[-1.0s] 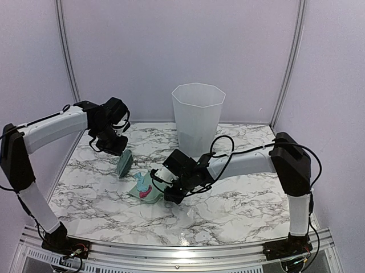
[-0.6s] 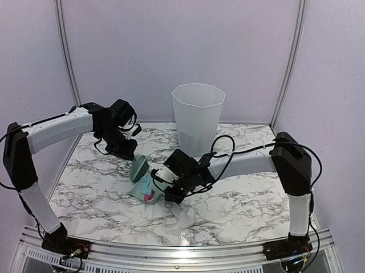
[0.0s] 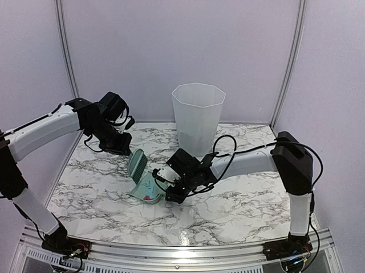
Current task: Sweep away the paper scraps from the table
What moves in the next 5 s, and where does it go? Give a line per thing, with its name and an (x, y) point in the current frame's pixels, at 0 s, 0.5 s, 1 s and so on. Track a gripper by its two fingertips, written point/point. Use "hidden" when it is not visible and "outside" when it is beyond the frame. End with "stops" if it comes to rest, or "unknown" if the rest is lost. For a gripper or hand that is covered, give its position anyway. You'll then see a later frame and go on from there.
green hand brush: (135, 163) (120, 148) (99, 140) (83, 133) (88, 136) (91, 137) (93, 138) (97, 142) (108, 169) (116, 176) (122, 176)
green dustpan: (151, 189) (153, 172) (154, 128) (162, 88) (191, 73) (193, 59) (194, 61) (208, 67) (251, 133) (244, 163) (233, 176)
blue paper scrap: (149, 188) (153, 171) (156, 126) (165, 87) (200, 82) (197, 85) hidden hidden hidden hidden hidden
pink paper scrap: (148, 198) (150, 179) (149, 129) (158, 86) (198, 81) (188, 95) hidden hidden hidden hidden hidden
robot's left gripper: (128, 154)/(128, 154) (112, 136)/(112, 136) (78, 131)/(78, 131) (77, 131)/(77, 131) (80, 133)/(81, 133) (82, 134)/(82, 134) (84, 134)/(84, 134) (87, 140)/(87, 140) (99, 166)/(99, 166) (108, 175)/(108, 175) (111, 176)/(111, 176)
robot's right gripper: (168, 199)/(170, 196) (169, 196)/(172, 193) (152, 149)/(155, 147) (173, 98)/(176, 99) (194, 86)/(194, 90) (200, 67)/(198, 72) (200, 71)/(197, 76) (214, 71)/(216, 74) (253, 151)/(257, 152) (245, 178)/(248, 179) (235, 187)/(239, 187)

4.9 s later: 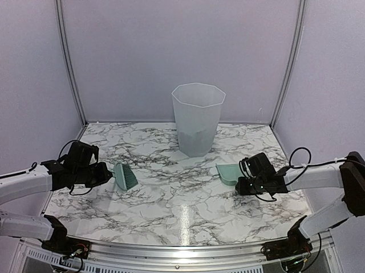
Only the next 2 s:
robot's left gripper: (111, 176)/(111, 176) (110, 184)/(115, 182) (101, 191)/(116, 187) (88, 170)/(108, 164) (64, 132)/(86, 127)
robot's right gripper: (236, 188)/(240, 188) (233, 187)/(238, 187) (232, 183)/(242, 183) (236, 157)/(256, 159) (244, 115)/(265, 119)

